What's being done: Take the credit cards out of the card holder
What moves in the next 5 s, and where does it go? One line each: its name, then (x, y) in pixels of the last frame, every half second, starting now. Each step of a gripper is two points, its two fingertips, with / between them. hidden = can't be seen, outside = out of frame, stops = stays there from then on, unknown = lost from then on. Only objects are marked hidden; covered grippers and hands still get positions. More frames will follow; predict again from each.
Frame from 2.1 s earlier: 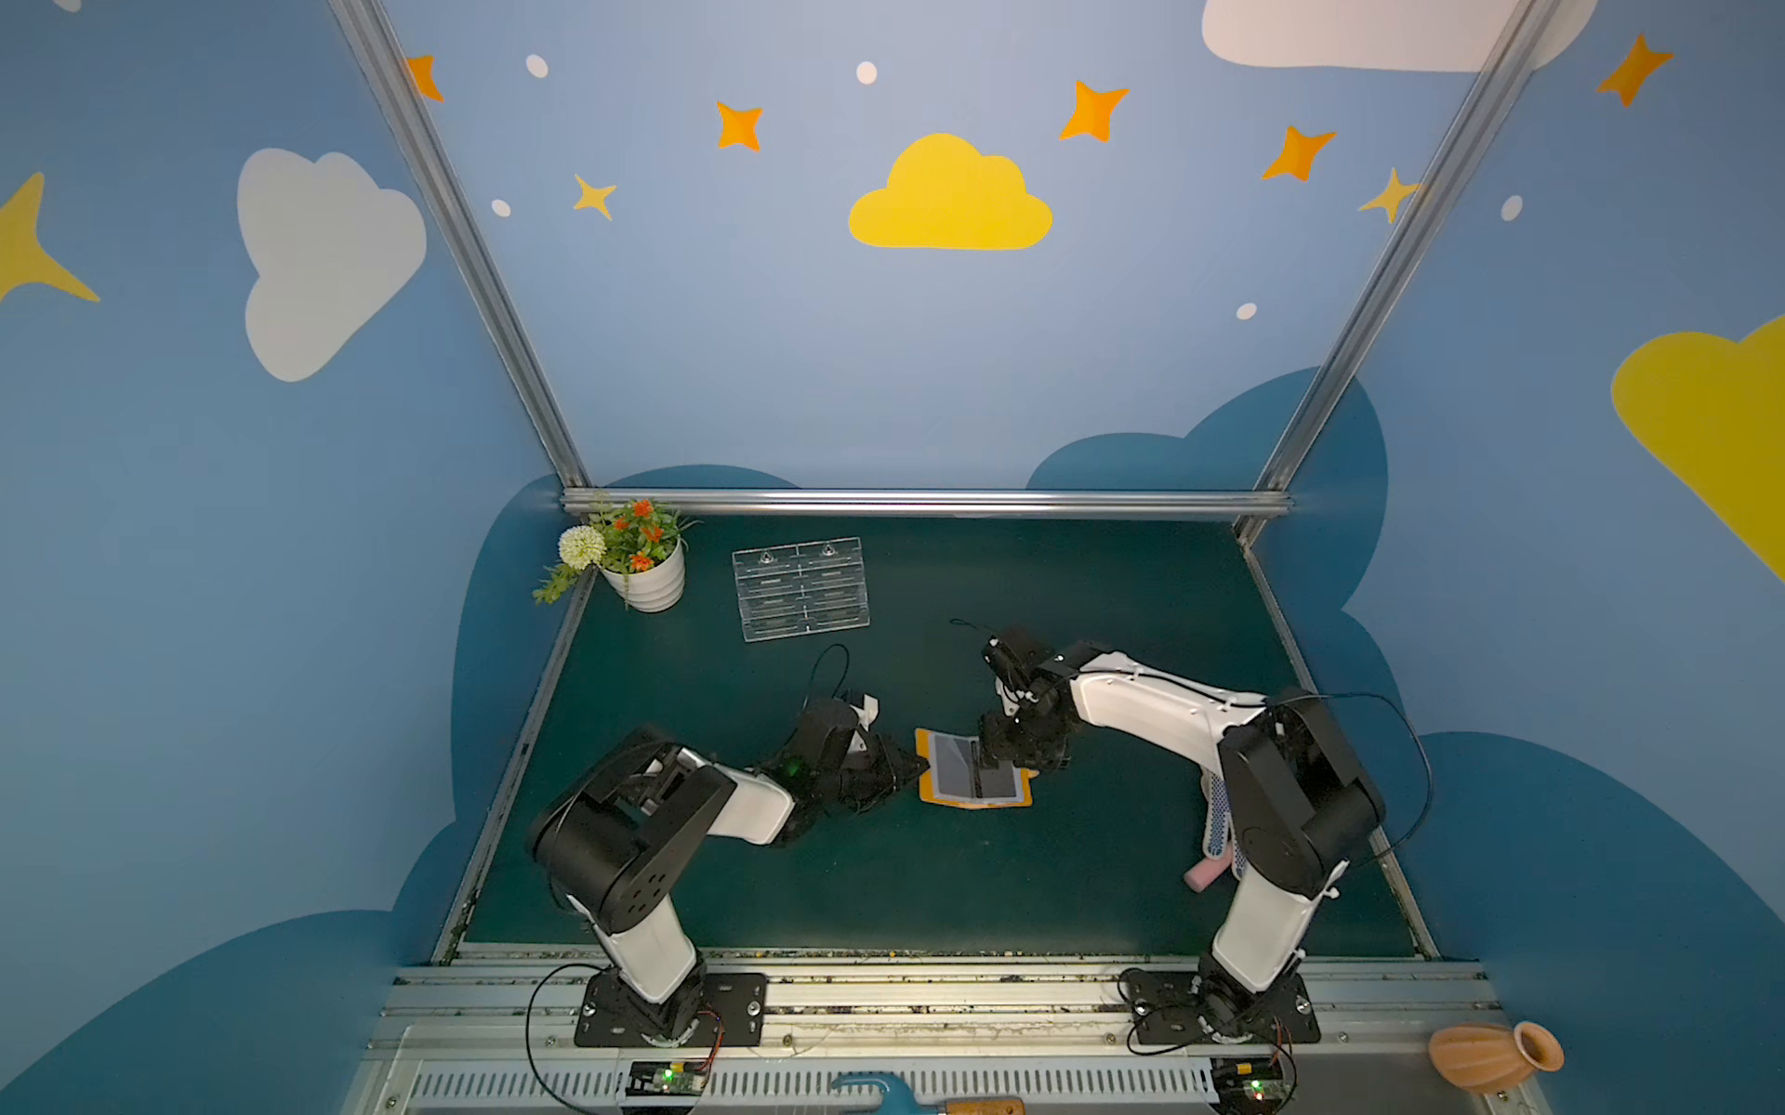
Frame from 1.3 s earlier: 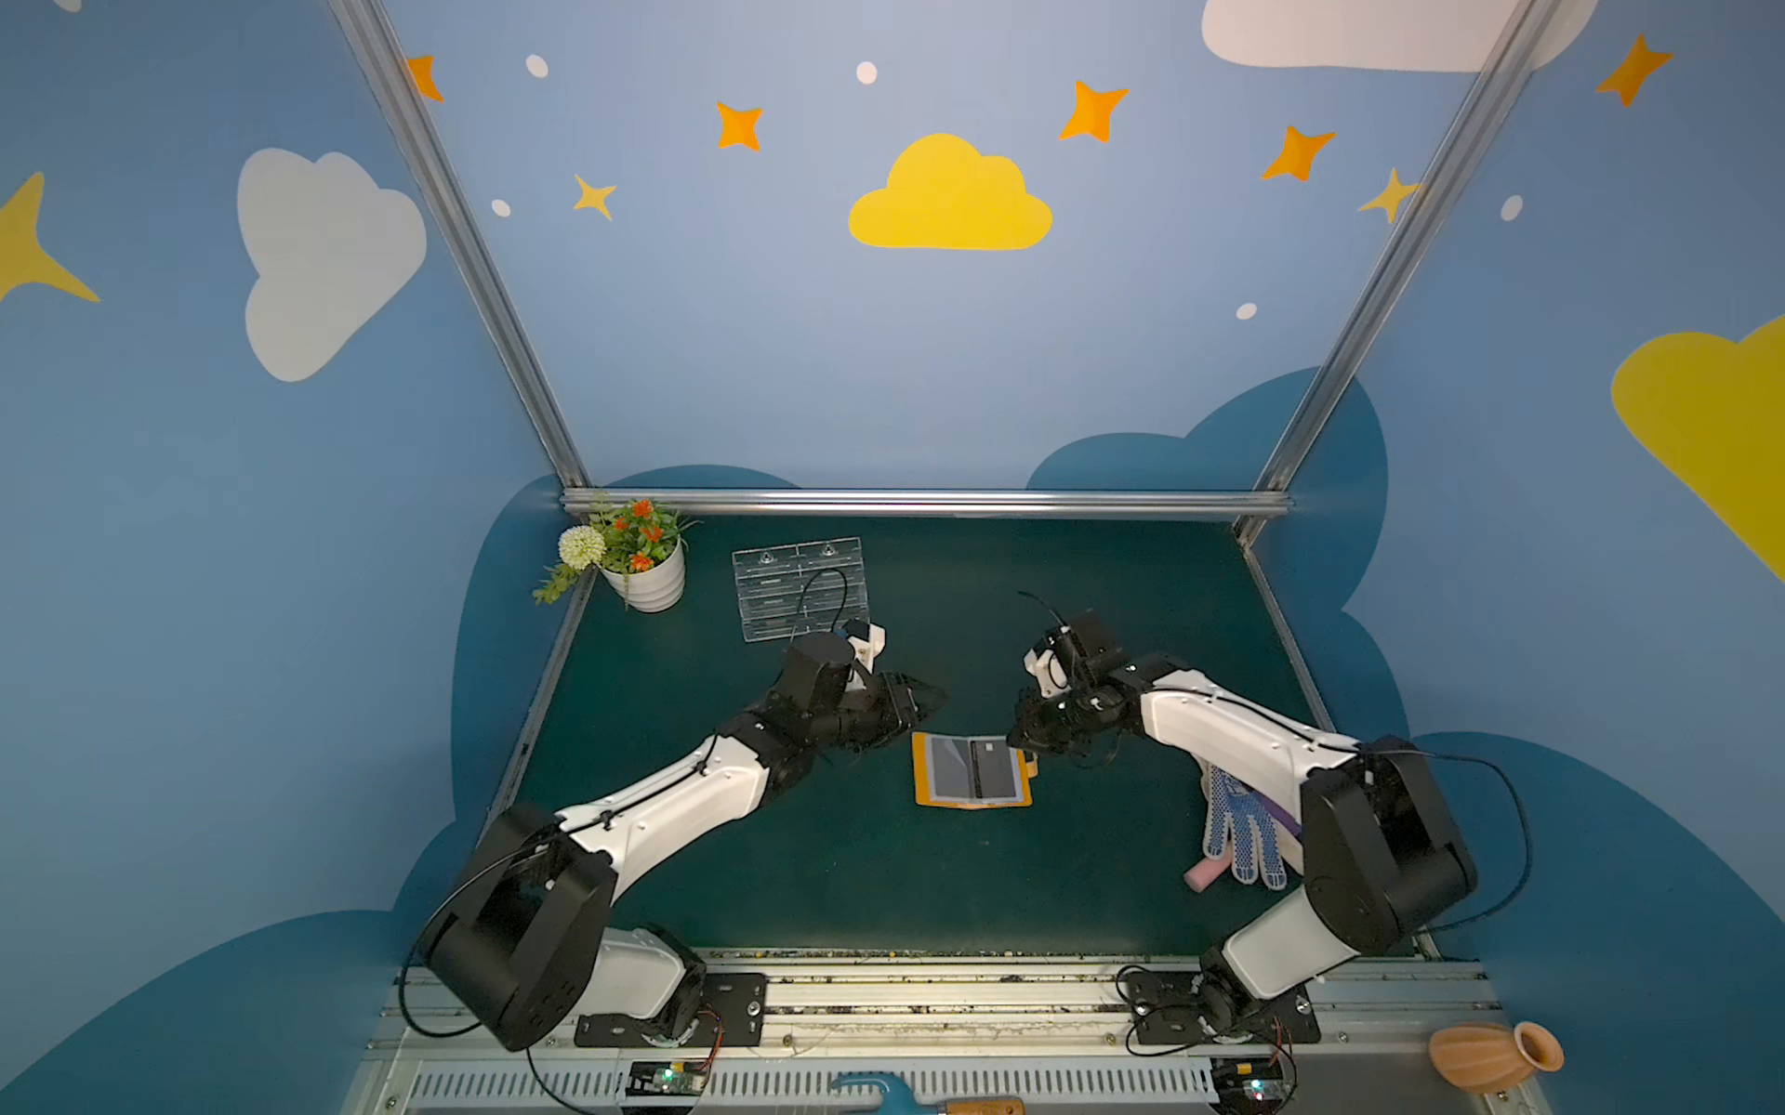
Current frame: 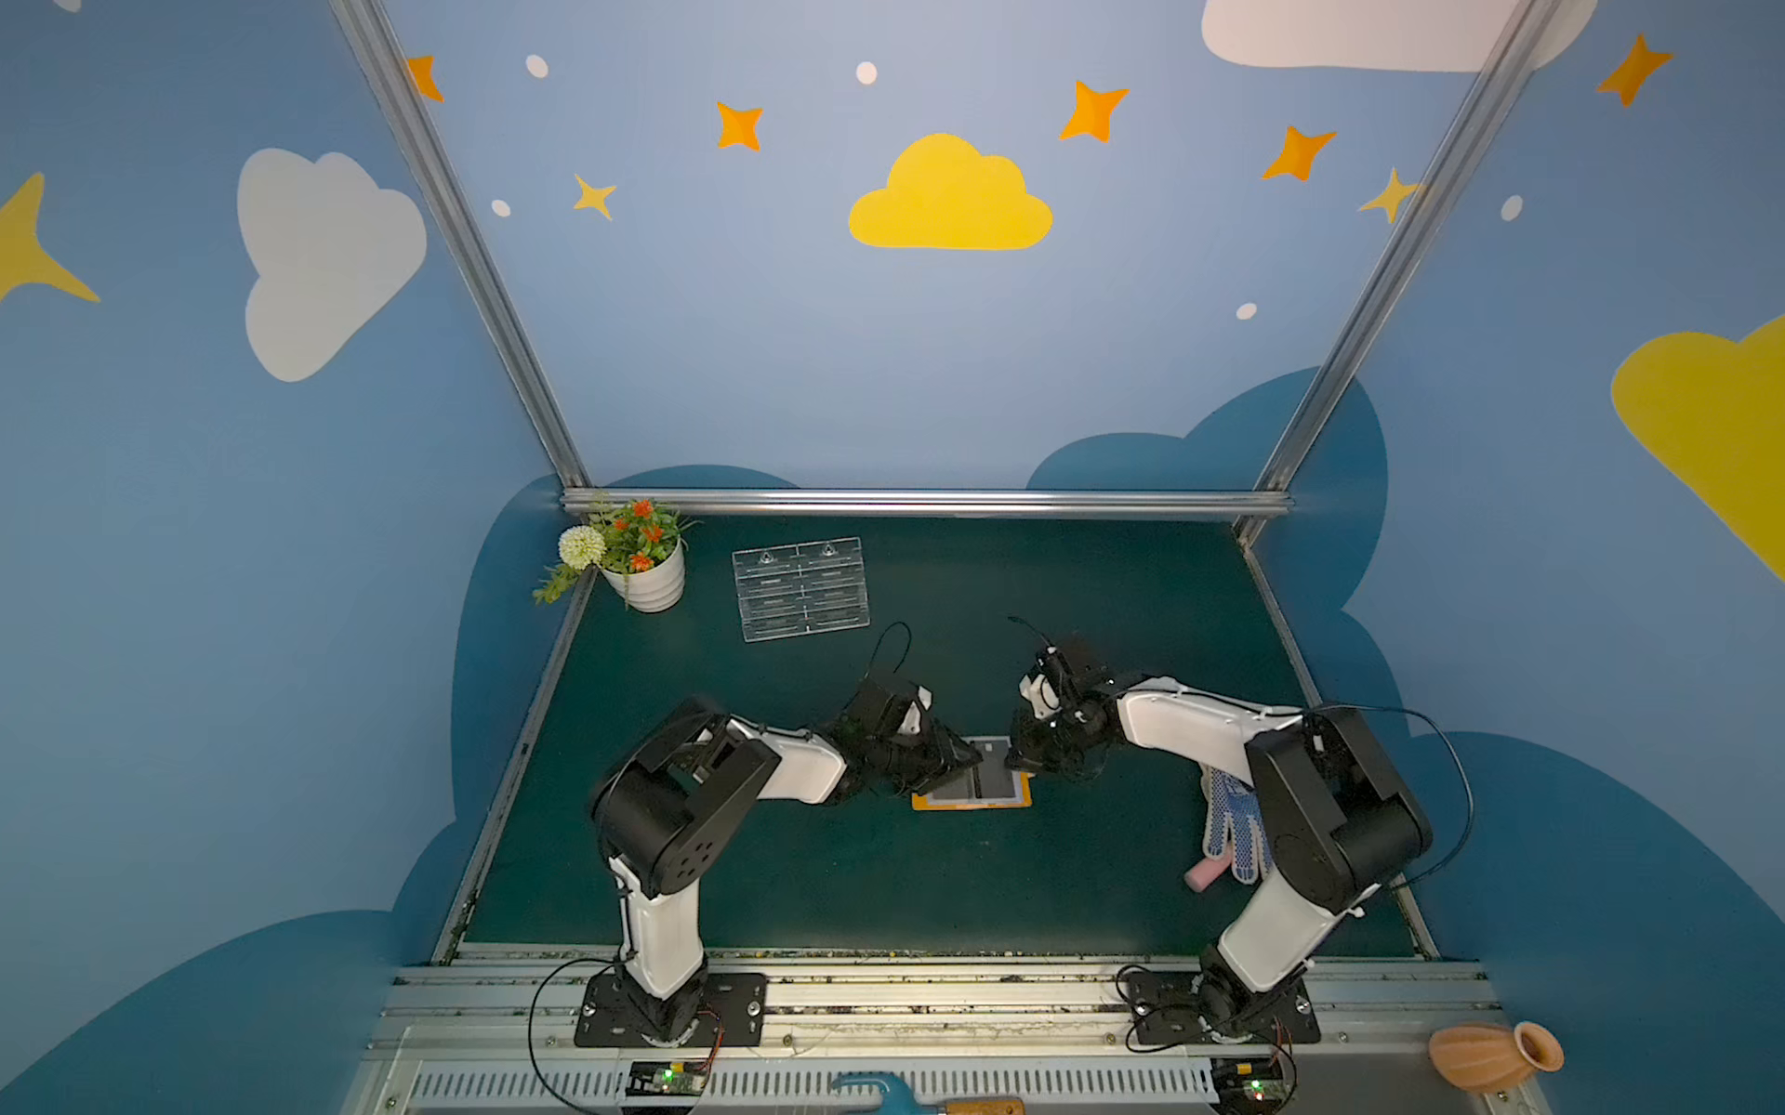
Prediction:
black credit card: (993, 769) (992, 769) (990, 769) (985, 769) (983, 769) (975, 769) (971, 769) (970, 769) (967, 769) (960, 768) (939, 762)
left gripper: (982, 753)/(979, 761) (979, 753)/(976, 764) (979, 755)/(976, 764) (975, 759)/(972, 768) (968, 764)/(966, 772) (958, 763)/(955, 772) (958, 758)/(954, 768) (970, 753)/(961, 767) (964, 759)/(957, 772) (947, 763)/(944, 771) (928, 756)/(925, 764)

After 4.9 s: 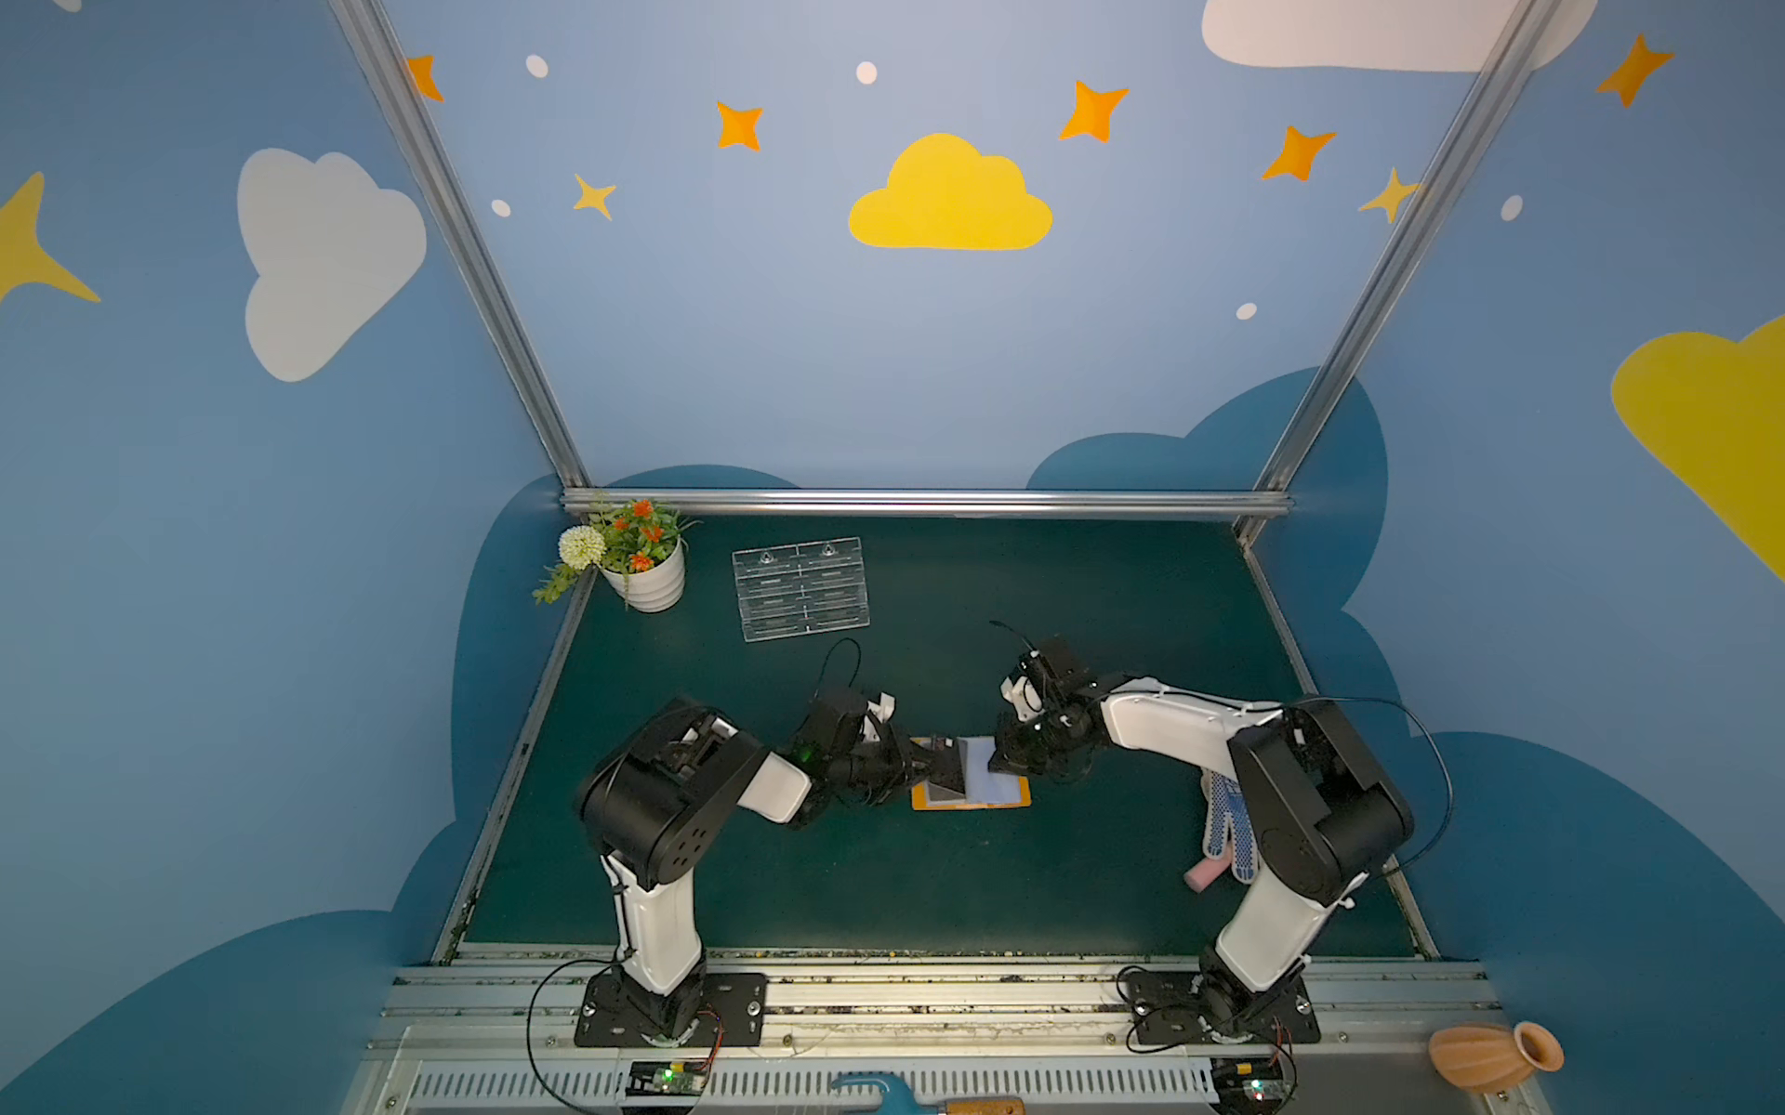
black credit card: (940, 764) (937, 747) (937, 725) (935, 694) (939, 681) (933, 676) (932, 676) (934, 677) (941, 679) (959, 685) (963, 684)
left gripper: (929, 758)/(926, 767) (927, 742)/(924, 750) (928, 719)/(925, 727) (925, 692)/(924, 701) (928, 683)/(928, 692) (922, 678)/(922, 687) (919, 674)/(921, 686) (918, 669)/(922, 686) (901, 661)/(911, 679) (859, 649)/(882, 664) (890, 648)/(909, 664)
right gripper: (987, 764)/(993, 769) (976, 746)/(981, 757) (971, 713)/(975, 737) (966, 676)/(969, 708) (952, 662)/(948, 689) (942, 661)/(936, 683) (941, 665)/(936, 683) (942, 671)/(939, 683) (951, 677)/(948, 686) (972, 684)/(969, 693) (977, 684)/(975, 693)

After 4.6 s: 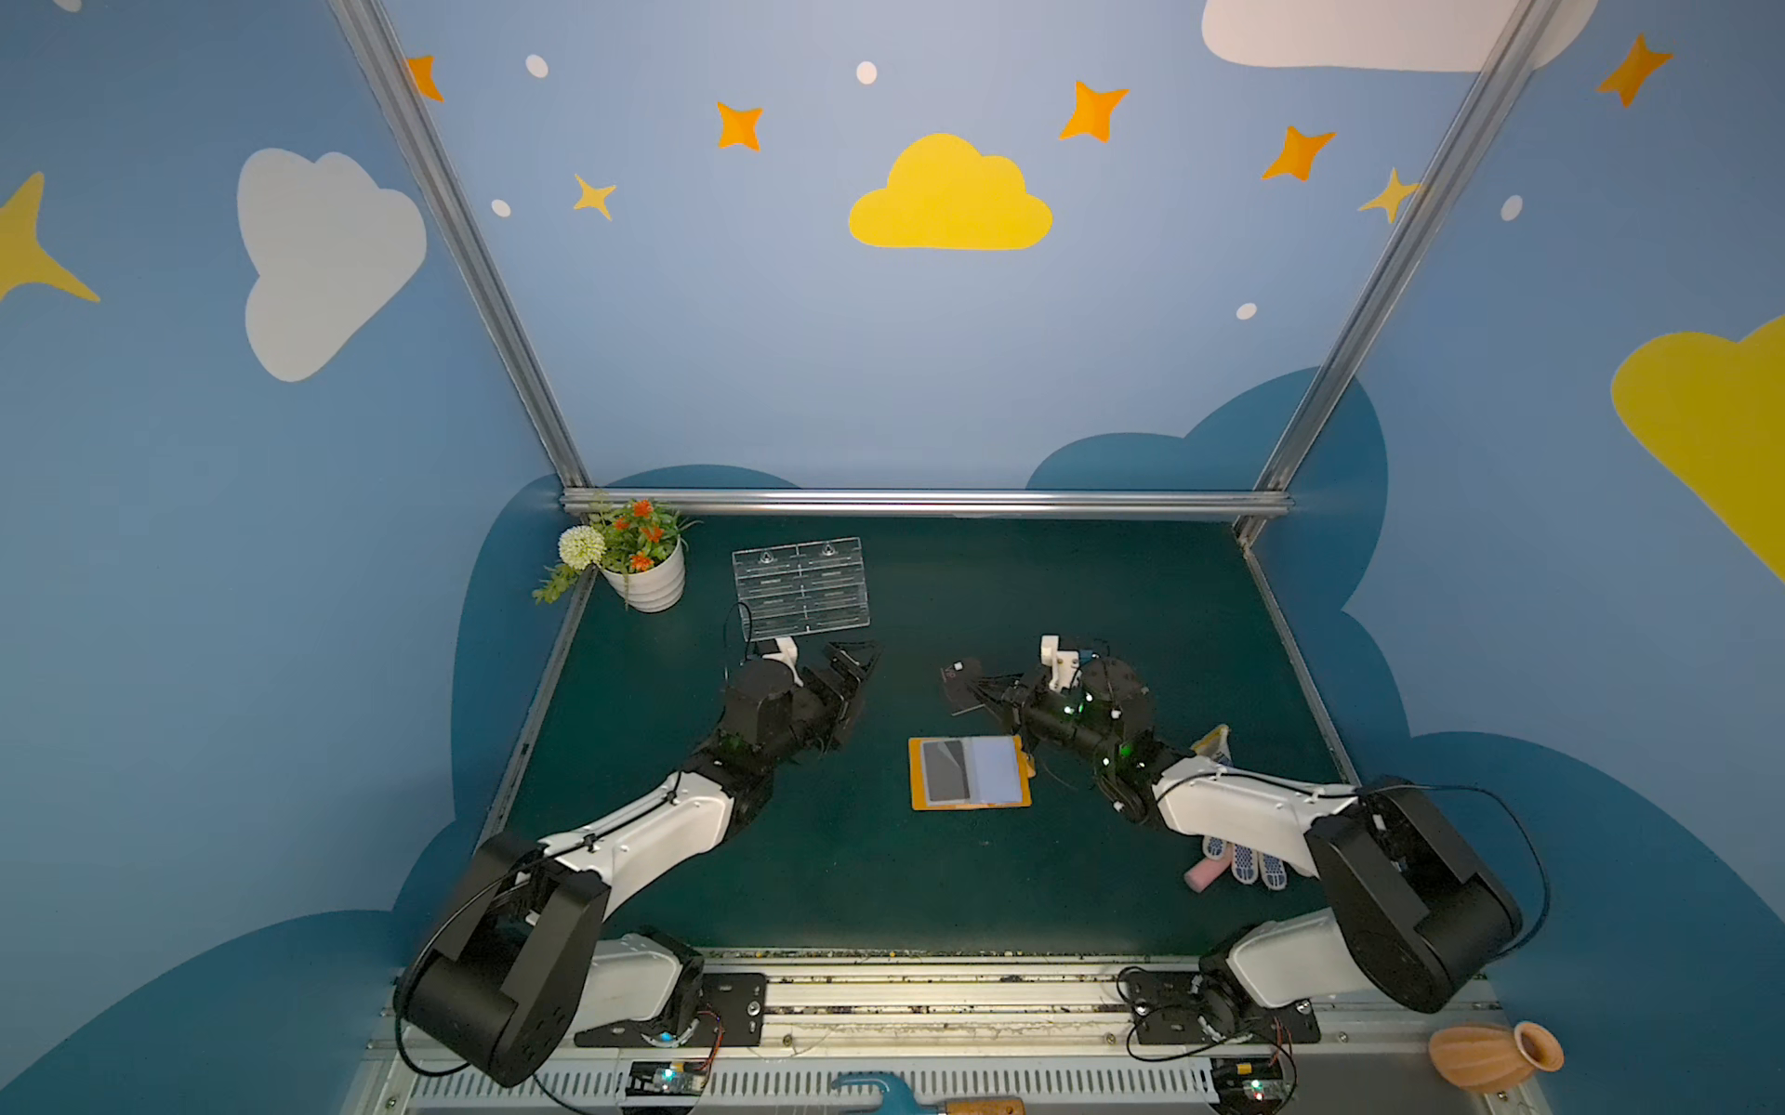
left gripper: (851, 647)/(876, 661) (900, 648)/(918, 665) (943, 653)/(952, 671) (954, 670)/(954, 680) (938, 669)/(939, 678) (918, 657)/(920, 668) (914, 659)/(917, 668) (913, 660)/(927, 670) (916, 644)/(926, 664) (927, 621)/(917, 657) (957, 641)/(951, 672)
right gripper: (976, 686)/(973, 694) (978, 684)/(975, 693) (979, 683)/(976, 691) (978, 680)/(975, 693) (968, 668)/(963, 698) (944, 663)/(937, 687) (938, 669)/(933, 683) (950, 668)/(947, 676) (966, 662)/(963, 670) stops

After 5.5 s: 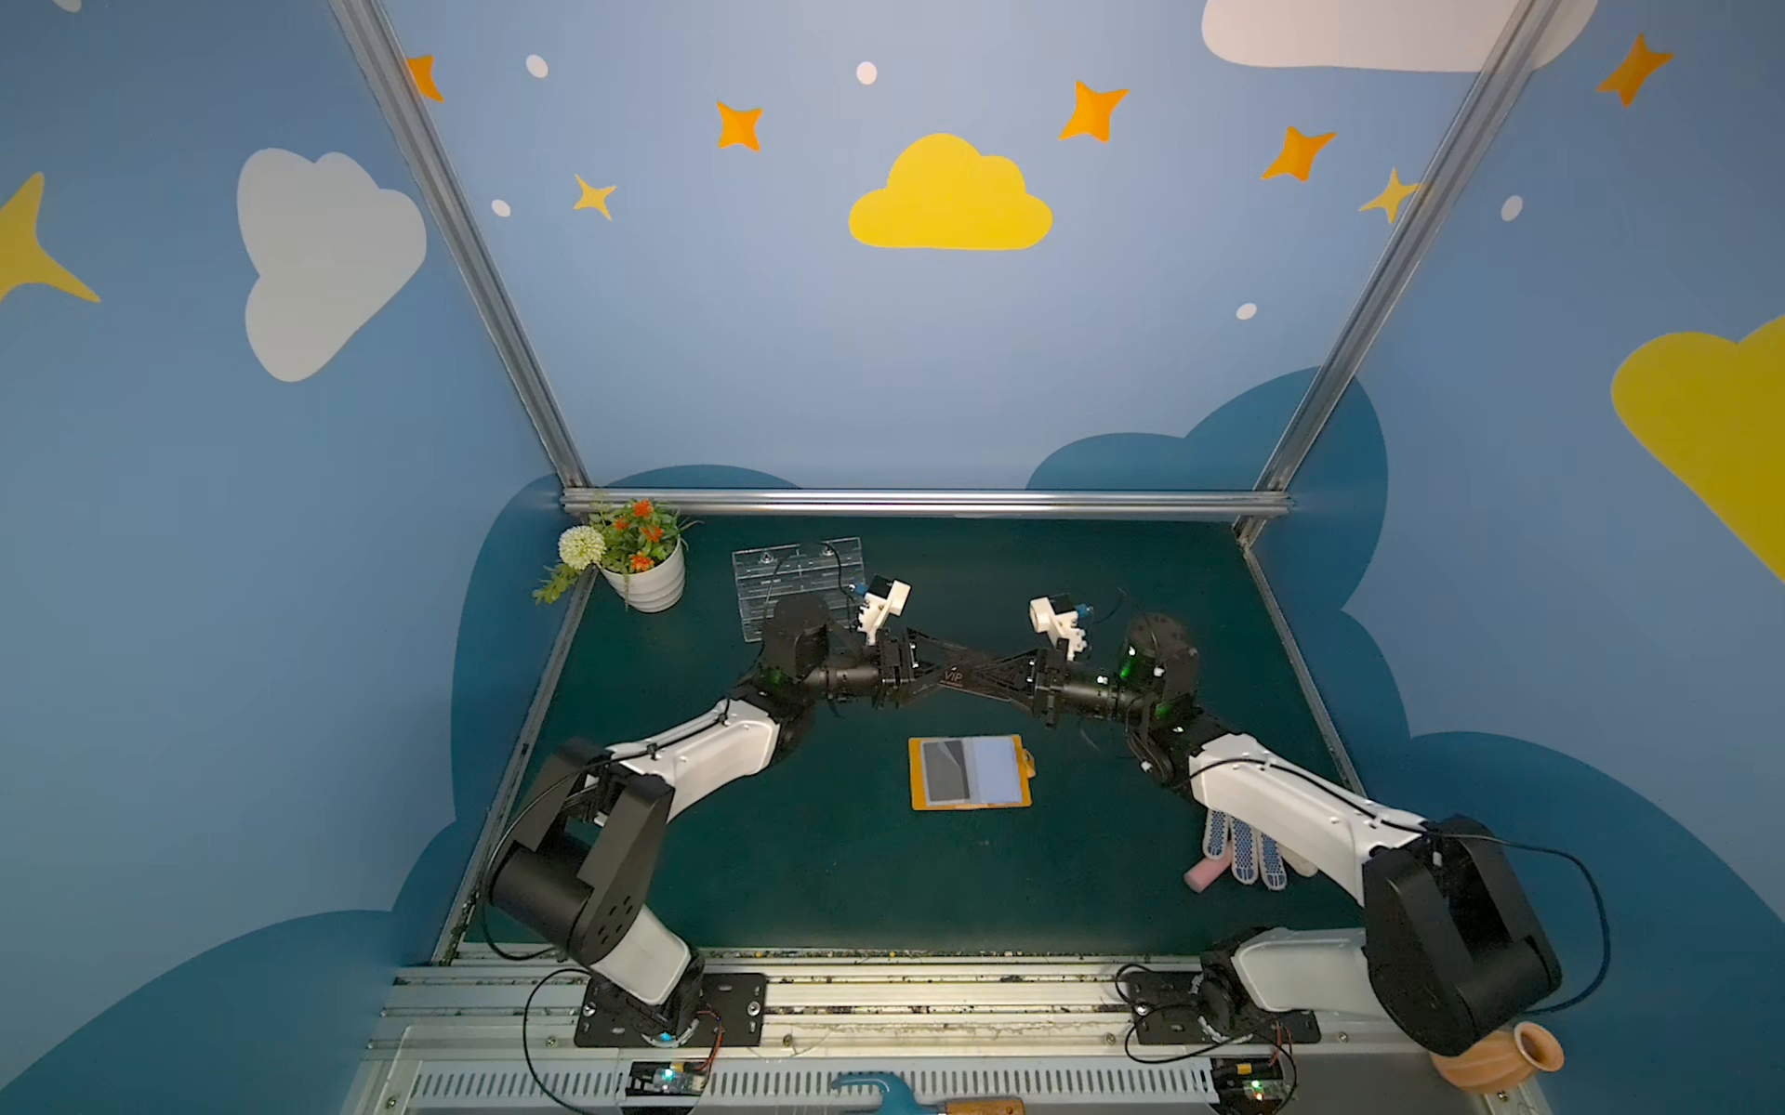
black credit card: (965, 666) (959, 672) (957, 674) (966, 677) (927, 642) (846, 575) (798, 535) stops
left gripper: (962, 652)/(959, 680) (968, 655)/(962, 683) (956, 665)/(955, 676) (949, 669)/(949, 677) (907, 638)/(908, 646) (825, 581)/(827, 589) (775, 546)/(778, 555) stops
right gripper: (973, 666)/(971, 675) (968, 672)/(965, 680) (965, 674)/(963, 683) (980, 658)/(977, 695) (977, 638)/(973, 675) (936, 603)/(932, 626) (895, 581)/(890, 597) (870, 586)/(865, 609) (862, 588)/(859, 611) (862, 586)/(860, 605) (885, 601)/(885, 612)

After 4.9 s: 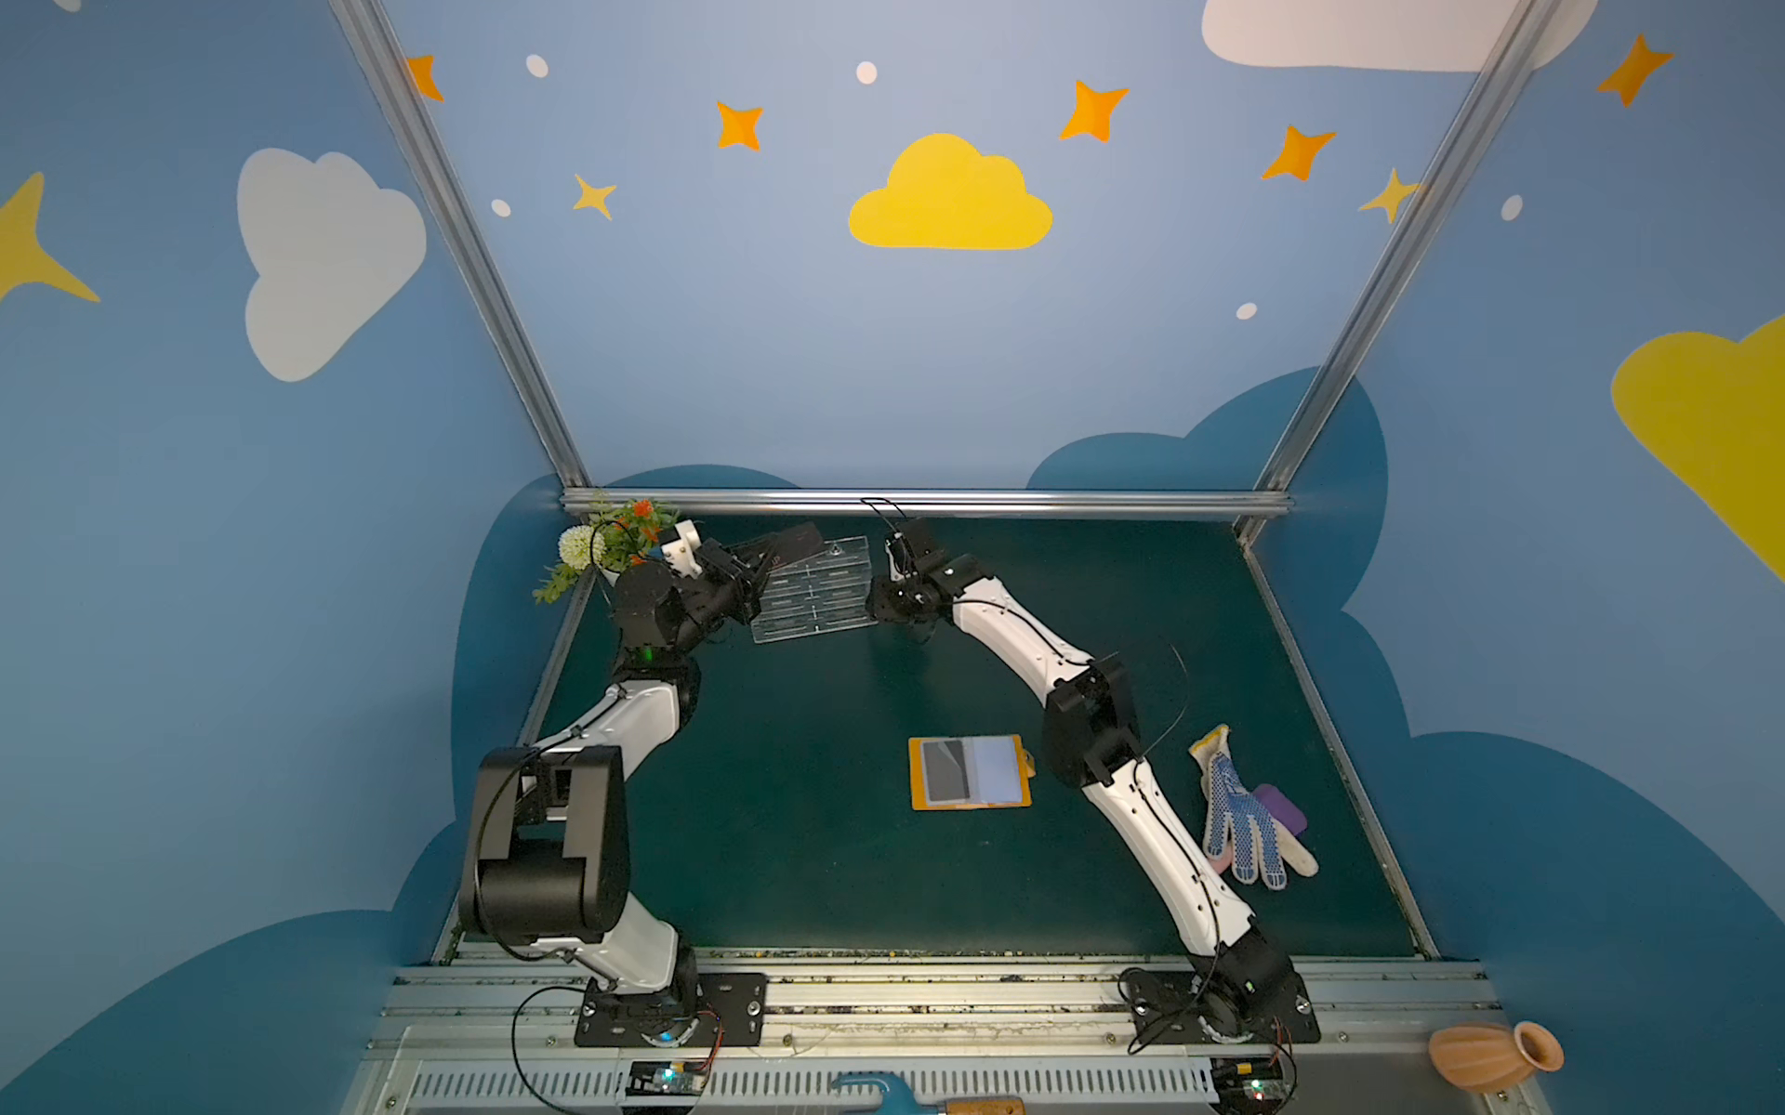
black credit card: (792, 544) (803, 549) (856, 580) (880, 555) (908, 545) (921, 546) (943, 554) (950, 557) (953, 557) stops
clear acrylic card rack: (809, 588) (890, 619) (926, 638) stops
left gripper: (770, 555)/(773, 563) (781, 560)/(784, 569) (837, 583)/(837, 591) (856, 557)/(858, 565) (886, 545)/(886, 554) (899, 545)/(899, 553) (923, 549)/(923, 557) (932, 552)/(932, 560) stops
right gripper: (870, 594)/(870, 605) (946, 630)/(946, 641) (985, 655)/(985, 666) (991, 612)/(985, 633) (1005, 574)/(999, 591) (996, 565)/(991, 581) (976, 551)/(976, 565) stops

